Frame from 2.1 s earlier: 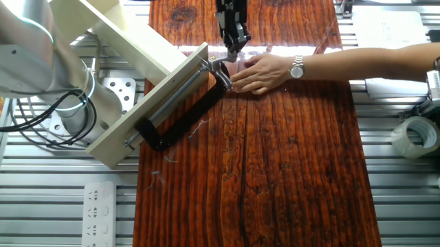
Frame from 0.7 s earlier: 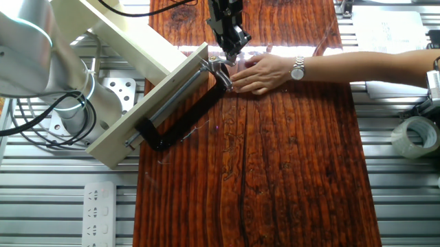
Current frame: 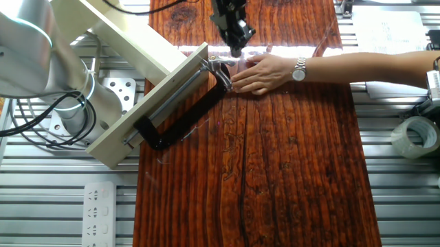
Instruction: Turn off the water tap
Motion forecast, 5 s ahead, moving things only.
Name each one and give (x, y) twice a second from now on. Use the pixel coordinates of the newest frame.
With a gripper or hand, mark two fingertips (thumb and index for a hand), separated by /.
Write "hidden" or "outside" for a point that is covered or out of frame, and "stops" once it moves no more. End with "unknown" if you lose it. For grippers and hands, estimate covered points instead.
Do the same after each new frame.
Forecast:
human hand: (247, 60)/(231, 80) (273, 57)/(260, 74) (298, 53)/(289, 68) (346, 23)/(339, 24) outside outside outside outside outside outside outside
gripper: (236, 55)/(236, 55) (231, 51)/(231, 51) (233, 47)/(233, 47) (230, 45)/(230, 45) (239, 49)/(239, 49) (241, 52)/(241, 52) (237, 55)/(237, 55) (238, 60)/(238, 60) (236, 63)/(236, 63) (235, 64)/(235, 64) (232, 66)/(232, 66)

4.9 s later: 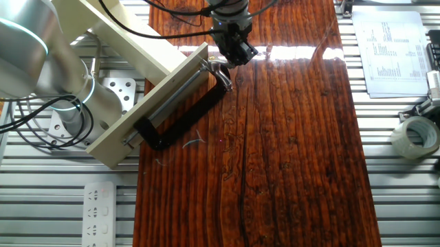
gripper: (233, 66)/(233, 66) (230, 67)/(230, 67) (230, 68)/(230, 68) (230, 68)/(230, 68) (230, 68)/(230, 68) (240, 60)/(240, 60) (241, 43)/(241, 43) (241, 38)/(241, 38) (242, 35)/(242, 35) (242, 35)/(242, 35) (248, 46)/(248, 46)

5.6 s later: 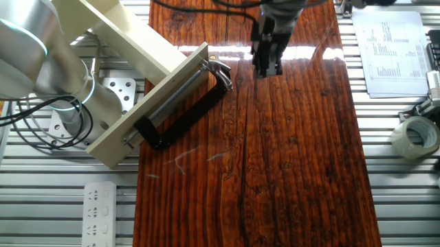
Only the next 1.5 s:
gripper: (257, 75)/(257, 75) (255, 80)/(255, 80) (255, 83)/(255, 83) (257, 87)/(257, 87)

